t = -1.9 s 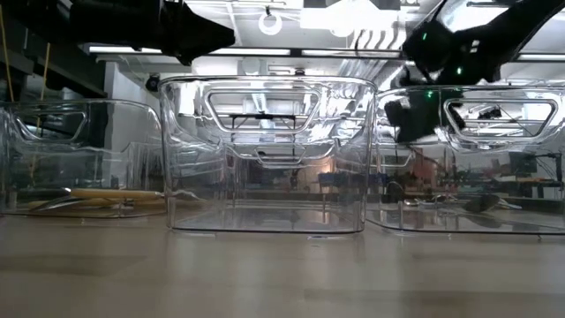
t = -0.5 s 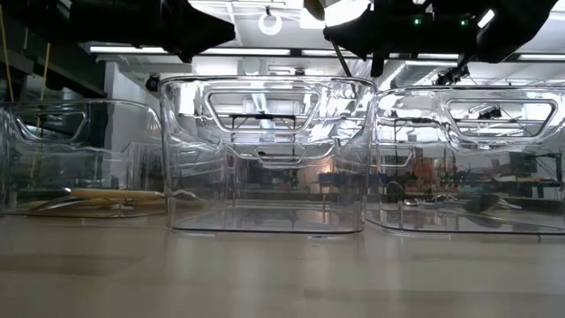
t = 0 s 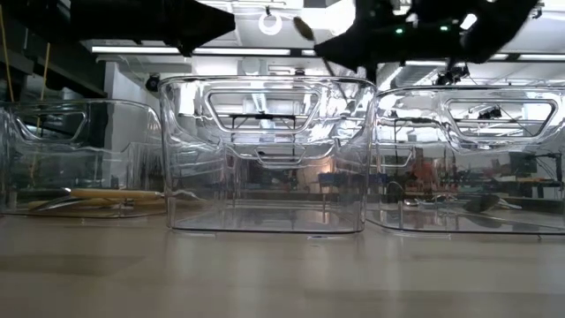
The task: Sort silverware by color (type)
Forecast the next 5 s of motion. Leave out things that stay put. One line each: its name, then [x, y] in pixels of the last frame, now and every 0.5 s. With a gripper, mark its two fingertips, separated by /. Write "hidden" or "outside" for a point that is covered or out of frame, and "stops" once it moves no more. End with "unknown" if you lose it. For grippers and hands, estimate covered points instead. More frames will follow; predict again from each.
gold spoon: [323, 60] [286, 113] [294, 154] [293, 168] [294, 181] [293, 190] [291, 195] stops
robot's left gripper: [235, 24]/[234, 19] outside outside outside outside outside outside outside outside outside outside
robot's right gripper: [314, 52]/[314, 52] [280, 116]/[280, 116] [291, 154]/[291, 154] [291, 170]/[291, 170] [292, 182]/[292, 182] [289, 179]/[289, 179] [287, 179]/[291, 180] [300, 140]/[304, 140] [331, 77]/[334, 81] [330, 49]/[332, 54] [330, 47]/[332, 52]

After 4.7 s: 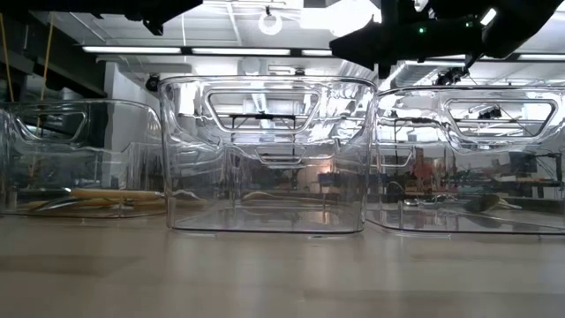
clear plastic bin with wooden-handled cutlery: [81, 158] [81, 158] [81, 158] [81, 158] [81, 158] [81, 158] [81, 158] [81, 158] [86, 158] [95, 159] [94, 159]

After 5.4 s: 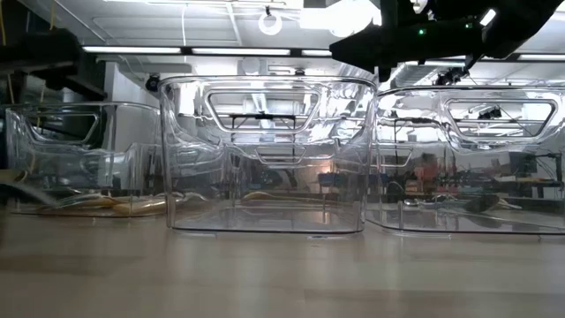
copper-gold spoon: [5, 173] [34, 84] [71, 78] [104, 66] [80, 66] [35, 69] [30, 55] [64, 40] [99, 24] [144, 18] [204, 29]
dark blue spoon: [19, 191] [55, 107] [64, 101] [79, 95] [64, 81] [48, 59] [46, 63] [56, 122] [66, 180] [72, 216] [72, 216]
clear plastic bin with wooden-handled cutlery: [94, 159] [94, 159] [97, 157] [92, 149] [82, 151] [78, 155] [79, 156] [84, 157] [88, 158] stops
robot's left gripper: outside [49, 129]/[49, 129] [81, 114]/[81, 114] [109, 93]/[109, 93] [80, 98]/[80, 98] [50, 108]/[50, 108] [42, 45]/[42, 45] [120, 85]/[120, 85] [131, 87]/[131, 87] outside outside

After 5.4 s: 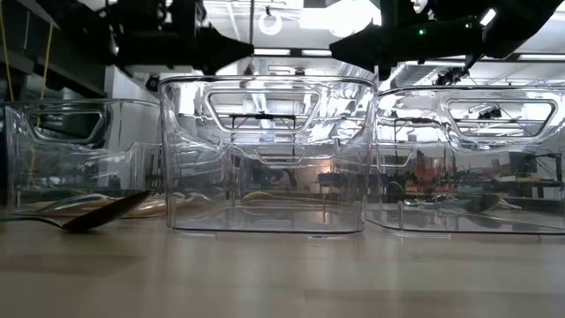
copper-gold spoon: [252, 37] [254, 42] [257, 47] [260, 51] [260, 52] [286, 53] [303, 53] [302, 51] [300, 86] [298, 120] [297, 134]
robot's left gripper: [254, 49]/[254, 49] [264, 54]/[264, 54] [262, 61]/[262, 61] [262, 61]/[262, 61] [262, 62]/[262, 62] [256, 58]/[255, 52] [230, 45]/[227, 36] [218, 33]/[216, 24] [206, 5]/outside outside outside
robot's right gripper: [330, 49]/[332, 54] [316, 56]/[318, 61] [272, 26]/[277, 35] [254, 31]/[259, 41] [257, 41]/[258, 42] [282, 43]/[283, 43] [299, 50]/[299, 50] [298, 48]/[298, 48] [293, 93]/[293, 93] [294, 134]/[294, 134] [294, 135]/[294, 135]

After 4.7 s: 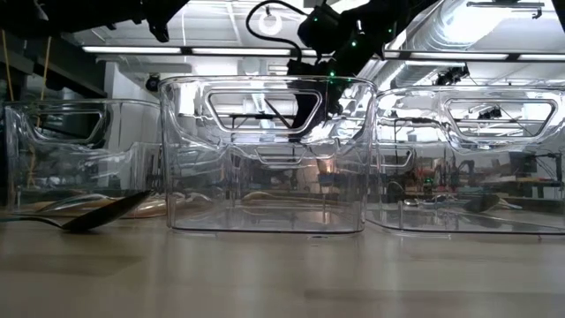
copper-gold spoon: [297, 134] [297, 134] [297, 134] [300, 145] [304, 156] [306, 168] [302, 184] [297, 187] [295, 192] [294, 197] [293, 198]
robot's right gripper: [294, 135]/[294, 135] [294, 135]/[294, 135] [293, 135]/[294, 135] [295, 141]/[295, 141] [302, 162]/[302, 162] [304, 164]/[304, 164] [301, 182]/[301, 182] [296, 184]/[297, 184] [296, 184]/[298, 184] [294, 185]/[299, 185] [292, 186]/[300, 185]

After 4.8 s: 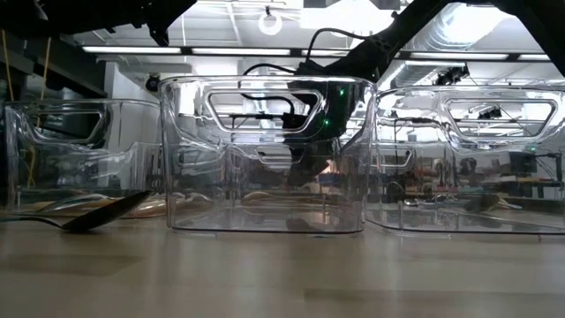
robot's left gripper: outside outside [197, 1]/outside [203, 19]/[199, 8] [211, 33]/[207, 23] [211, 33]/[207, 22] [210, 41]/[207, 29] [210, 41]/[207, 29] [210, 41]/[207, 29] [210, 36]/[207, 24] [210, 37]/[207, 25]
robot's right gripper: [292, 186]/[300, 185] [298, 177]/[305, 177] [323, 125]/[329, 129] [326, 40]/[327, 52] [321, 35]/[321, 46] [321, 39]/[322, 48] [396, 96]/[414, 91] [434, 157]/[452, 154] [461, 179]/[481, 176] [464, 198]/[483, 196] [466, 205]/[481, 201]

